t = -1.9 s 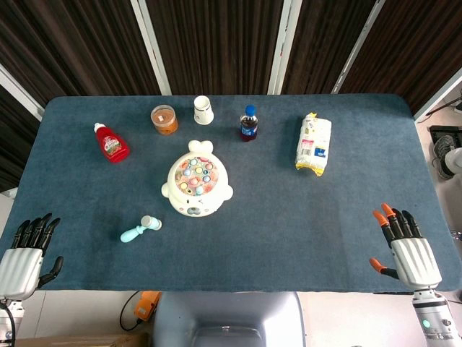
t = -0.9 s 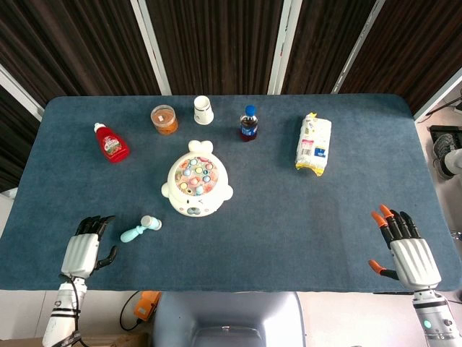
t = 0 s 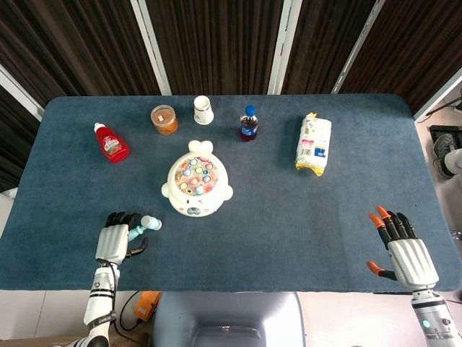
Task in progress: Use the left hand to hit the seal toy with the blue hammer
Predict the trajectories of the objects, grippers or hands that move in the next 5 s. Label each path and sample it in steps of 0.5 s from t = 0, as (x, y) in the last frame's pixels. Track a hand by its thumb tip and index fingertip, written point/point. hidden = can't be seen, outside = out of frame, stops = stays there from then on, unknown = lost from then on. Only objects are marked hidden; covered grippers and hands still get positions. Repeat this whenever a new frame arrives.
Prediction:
light blue toy hammer: (142, 228) (142, 228) (142, 228) (142, 228) (142, 228) (141, 228) (141, 228) (139, 227) (134, 226) (130, 218) (138, 208)
left robot hand: (147, 238)/(140, 215) (150, 235)/(144, 215) (149, 234)/(143, 216) (147, 233)/(143, 216) (146, 232)/(142, 216) (144, 231)/(141, 216) (144, 231)/(140, 217) (142, 229)/(138, 215) (137, 229)/(132, 215) (134, 221)/(126, 206) (142, 211)/(135, 195)

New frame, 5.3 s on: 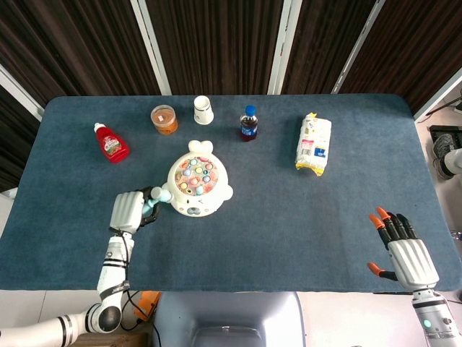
light blue toy hammer: (153, 202) (177, 184) (185, 178) (187, 178) (185, 179) (181, 175) (176, 171) (175, 172) (174, 174) (164, 182) (141, 205)
left robot hand: (157, 205)/(152, 189) (178, 187)/(174, 171) (187, 182)/(183, 167) (189, 183)/(186, 167) (187, 184)/(185, 168) (184, 180)/(181, 165) (178, 176)/(175, 162) (176, 176)/(173, 162) (176, 178)/(173, 165) (166, 187)/(163, 174) (143, 209)/(142, 194)
right robot hand: (368, 263)/(370, 215) (373, 262)/(375, 213) (376, 262)/(381, 212) (376, 263)/(380, 214) (375, 265)/(378, 215) (376, 265)/(378, 215) (376, 265)/(379, 214) (376, 265)/(380, 214) (376, 265)/(380, 214) (375, 266)/(378, 216) (370, 270)/(370, 220)

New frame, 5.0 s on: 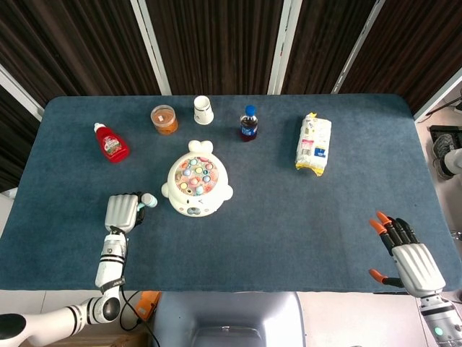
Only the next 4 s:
light blue toy hammer: (141, 205) (142, 208) (143, 213) (147, 215) (148, 215) (143, 216) (140, 218) stops
left robot hand: (143, 209)/(142, 194) (144, 211)/(142, 197) (145, 217)/(146, 193) (149, 220)/(148, 189) (152, 218)/(149, 193) (150, 212)/(146, 194) (148, 209)/(144, 193) (146, 207)/(141, 189) (109, 224)/(101, 192)

